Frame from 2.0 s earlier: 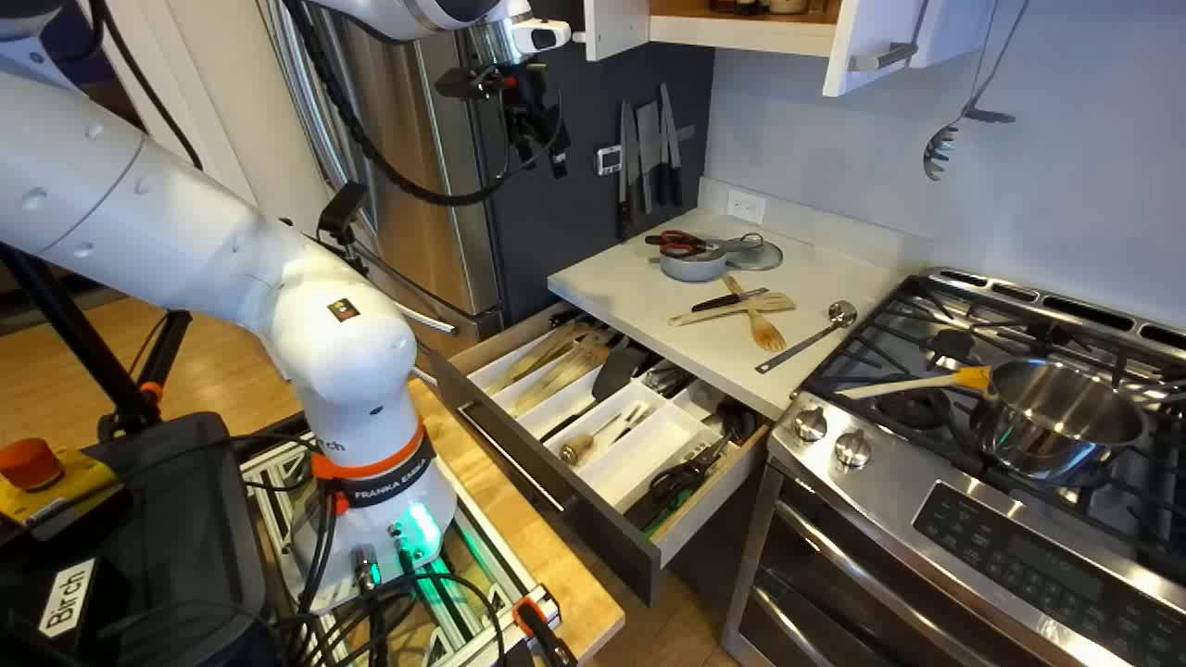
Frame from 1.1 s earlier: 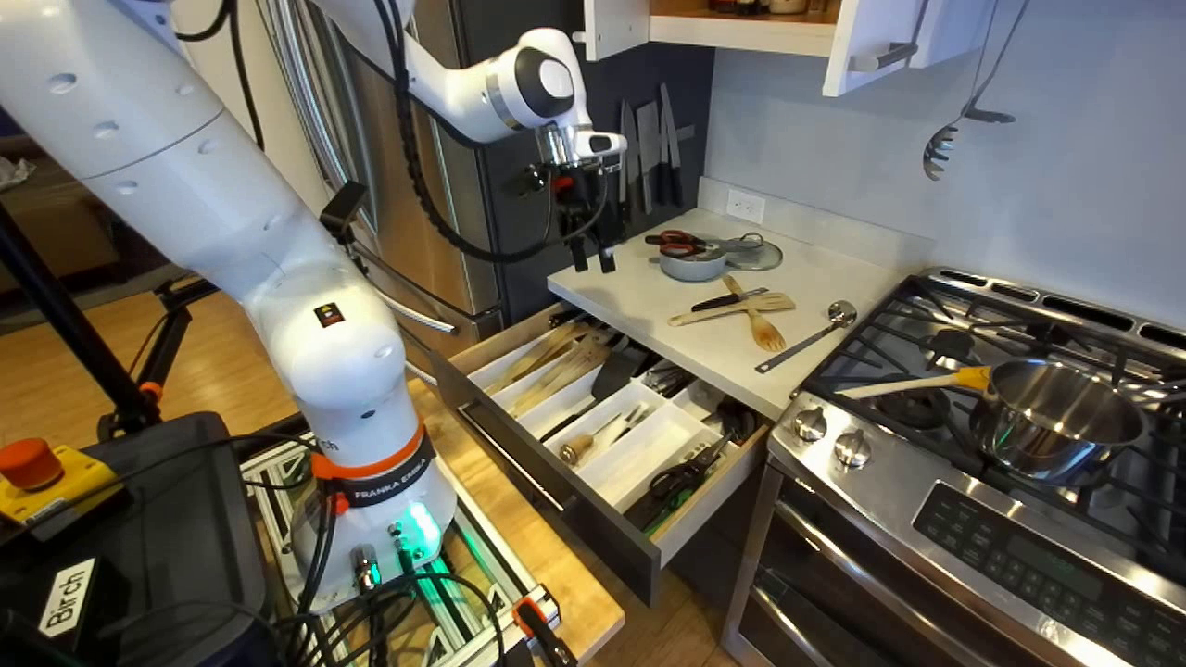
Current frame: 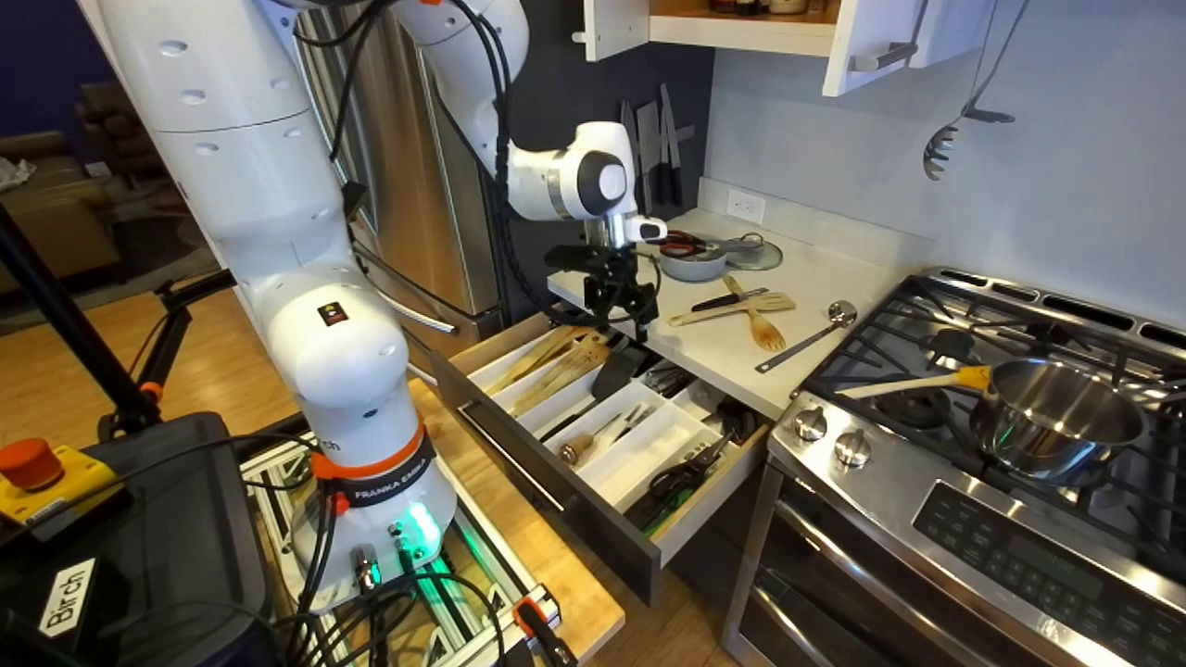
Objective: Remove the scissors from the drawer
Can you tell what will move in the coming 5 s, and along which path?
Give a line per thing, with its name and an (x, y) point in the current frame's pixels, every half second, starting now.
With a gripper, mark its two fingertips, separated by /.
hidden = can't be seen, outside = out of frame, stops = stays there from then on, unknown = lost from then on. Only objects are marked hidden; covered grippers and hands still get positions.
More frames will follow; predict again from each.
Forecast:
gripper: (643, 341)/(607, 333) (656, 420)/(616, 409) (661, 429)/(624, 416) (677, 447)/(638, 432) (684, 455)/(646, 439) (679, 469)/(656, 460) (682, 484)/(654, 471) (681, 482)/(657, 467) (697, 481)/(669, 463) (696, 475)/(672, 460) (686, 471)/(661, 457)

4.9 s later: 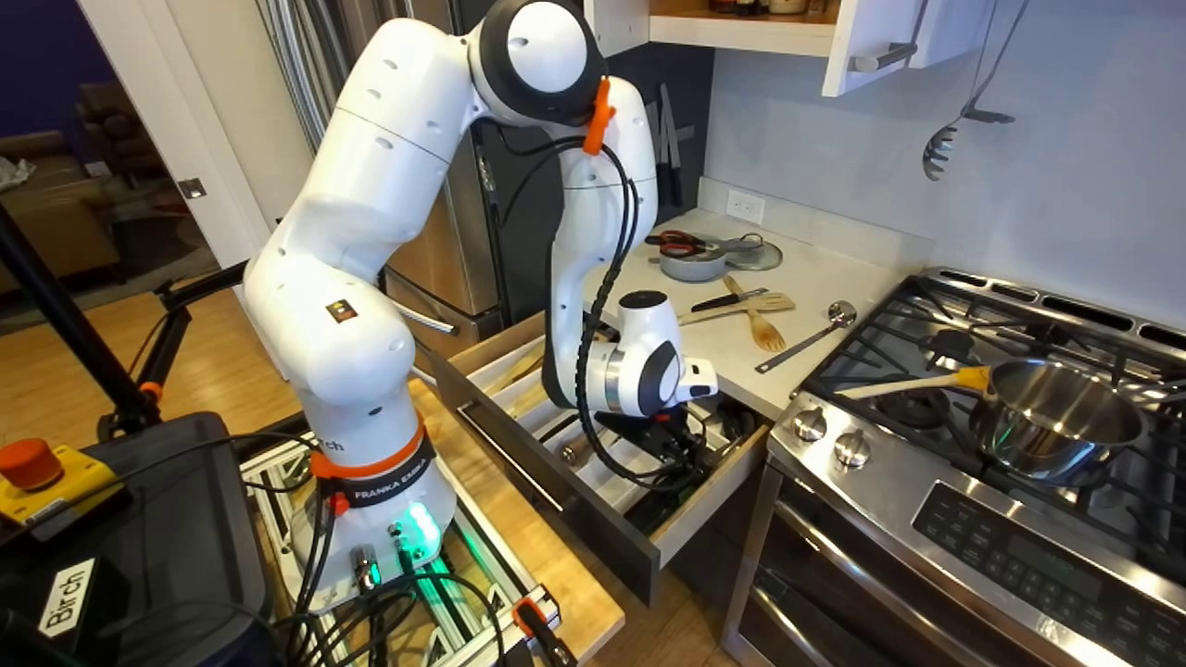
black-handled scissors: (686, 472) (686, 472) (686, 471) (687, 470) (688, 469) (686, 460) (663, 411) (665, 386) (670, 353) (685, 306) (706, 315)
gripper: (688, 470)/(664, 456) (680, 481)/(658, 469) (684, 485)/(663, 473) (686, 492)/(668, 481) (685, 493)/(673, 486) (688, 480)/(674, 472) (661, 421)/(645, 416) (660, 385)/(643, 382) (682, 329)/(665, 324) (697, 287)/(682, 282) (717, 329)/(704, 323)

